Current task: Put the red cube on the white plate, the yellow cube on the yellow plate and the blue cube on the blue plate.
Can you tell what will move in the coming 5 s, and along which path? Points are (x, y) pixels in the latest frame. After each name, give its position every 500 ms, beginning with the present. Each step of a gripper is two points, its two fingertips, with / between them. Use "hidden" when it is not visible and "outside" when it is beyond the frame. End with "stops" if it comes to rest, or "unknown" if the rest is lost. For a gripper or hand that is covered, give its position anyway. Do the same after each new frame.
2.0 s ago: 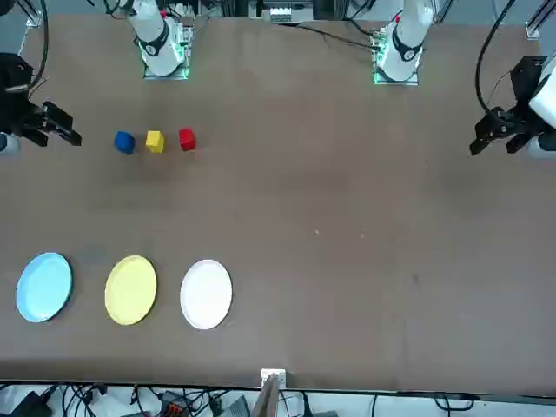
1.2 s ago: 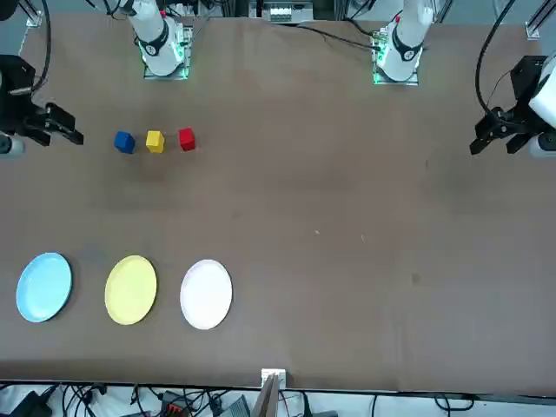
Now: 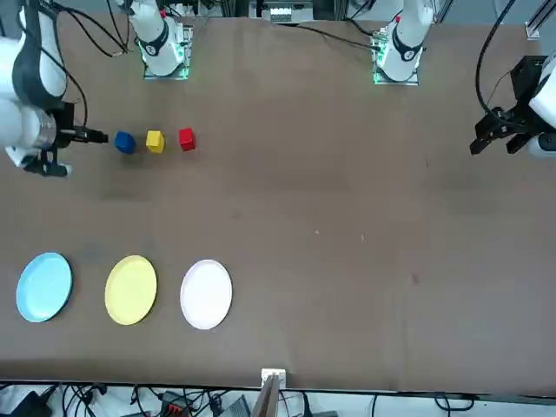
blue cube: (124, 142) (124, 142) (125, 142) (125, 142) (125, 143) (120, 142) (75, 170) (47, 232) (35, 266) (38, 278) (42, 277)
left gripper: (108, 138)/(89, 139) (119, 130)/(103, 129) (125, 138)/(109, 136) (131, 143)/(116, 141) (135, 146)/(118, 142) (127, 142)/(112, 139) (83, 171)/(65, 167) (56, 233)/(36, 230) (47, 267)/(25, 263) (50, 278)/(28, 274) (54, 277)/(32, 274)

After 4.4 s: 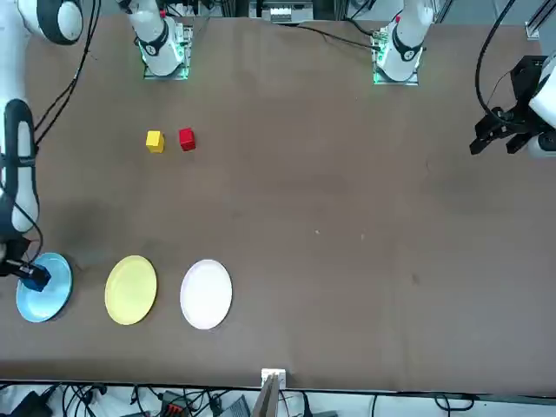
left gripper: (49, 278)/(27, 274) (53, 277)/(31, 274) (57, 277)/(35, 274) (46, 279)/(25, 274) (46, 241)/(23, 237) (60, 178)/(33, 175) (91, 149)/(63, 149) (132, 122)/(108, 124) (148, 130)/(129, 131) (158, 137)/(142, 136) (162, 139)/(145, 137)

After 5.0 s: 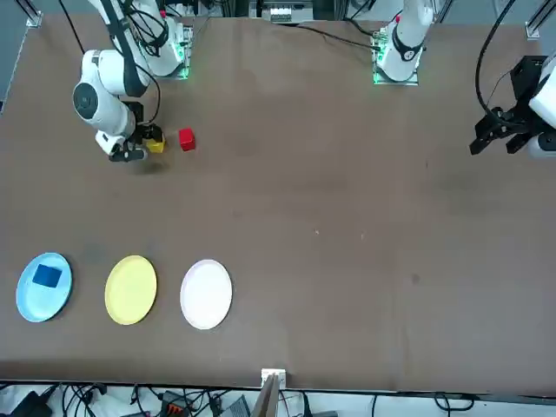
yellow cube: (155, 142) (154, 142) (154, 142) (144, 151) (118, 190) (109, 259) (125, 284) stops
left gripper: (162, 139)/(145, 137) (163, 139)/(145, 138) (163, 140)/(145, 139) (154, 148)/(134, 147) (132, 186)/(107, 184) (122, 256)/(96, 255) (137, 281)/(115, 281) (137, 282)/(116, 281) (132, 285)/(108, 284) (122, 261)/(94, 262) (110, 229)/(79, 232)

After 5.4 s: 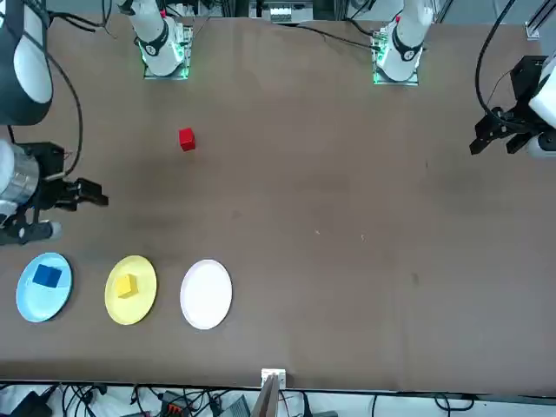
red cube: (187, 139) (187, 139) (187, 139) (187, 139) (187, 139) (187, 139) (187, 140) (185, 145) (182, 152) (180, 159) (167, 185)
left gripper: (108, 202)/(75, 208) (109, 175)/(78, 179) (133, 155)/(104, 160) (158, 140)/(135, 143) (182, 126)/(162, 129) (189, 127)/(173, 131) (195, 131)/(178, 137) (195, 138)/(177, 143) (193, 146)/(174, 150) (191, 154)/(172, 157) (179, 181)/(157, 182)

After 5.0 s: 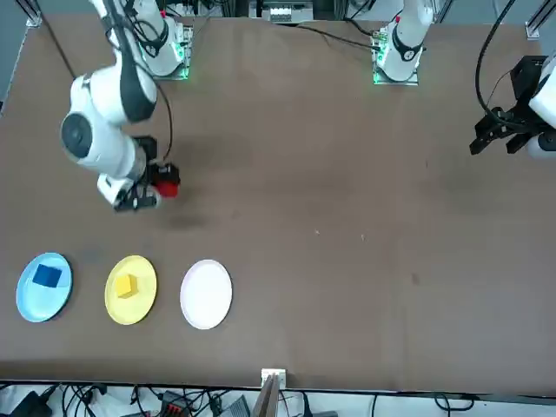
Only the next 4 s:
red cube: (167, 185) (175, 234) (192, 268) (197, 281) (199, 287) stops
left gripper: (179, 181)/(157, 182) (187, 229)/(164, 231) (204, 261)/(182, 264) (209, 275)/(186, 277) (212, 281)/(188, 285) (203, 277)/(178, 281) (164, 258)/(135, 262) (88, 218)/(52, 216) (77, 182)/(43, 182)

